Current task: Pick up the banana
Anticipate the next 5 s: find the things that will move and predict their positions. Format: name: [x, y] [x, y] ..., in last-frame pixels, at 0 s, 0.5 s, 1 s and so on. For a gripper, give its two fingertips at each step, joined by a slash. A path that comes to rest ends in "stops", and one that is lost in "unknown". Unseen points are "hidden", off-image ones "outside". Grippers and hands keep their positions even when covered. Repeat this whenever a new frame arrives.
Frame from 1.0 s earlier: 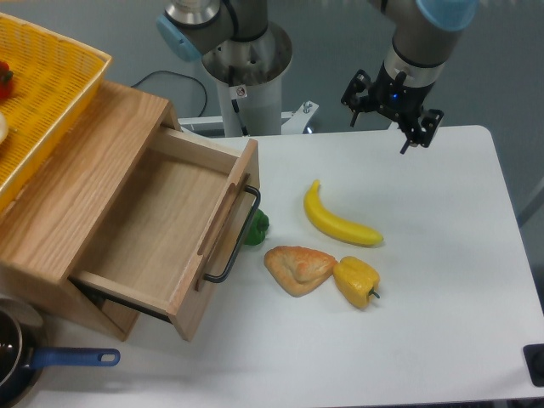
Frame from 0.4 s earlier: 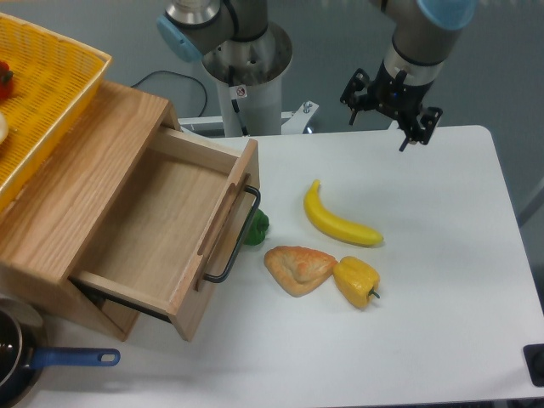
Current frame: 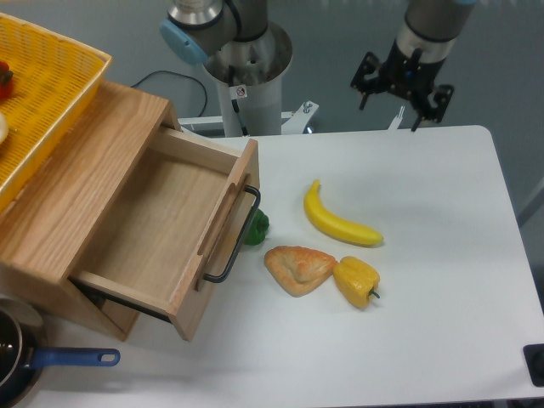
gripper: [413, 127]/[365, 107] [433, 116]/[385, 100] [441, 118]/[395, 117] [435, 135]/[395, 140] [435, 151]/[401, 168] [419, 177]/[388, 203] [403, 193]/[373, 219] [389, 205]/[359, 230] [376, 217]/[344, 241] [371, 215]/[339, 239] [370, 211]/[339, 234]

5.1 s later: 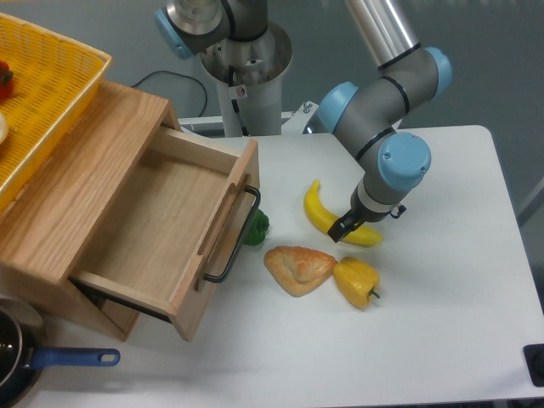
yellow banana: [336, 224] [336, 224] [336, 224] [336, 224] [336, 224] [336, 224] [336, 224] [338, 223] [342, 220] [346, 221] [356, 223]
gripper: [371, 210]/[340, 234] [376, 215]/[344, 239] [374, 215]/[344, 240] [370, 217]/[339, 242] [367, 219]/[339, 241] [363, 221]/[342, 239] [364, 221]/[344, 239] [359, 222]/[339, 240] [354, 227]/[346, 235] [353, 230]/[350, 232] [362, 236]/[358, 239]

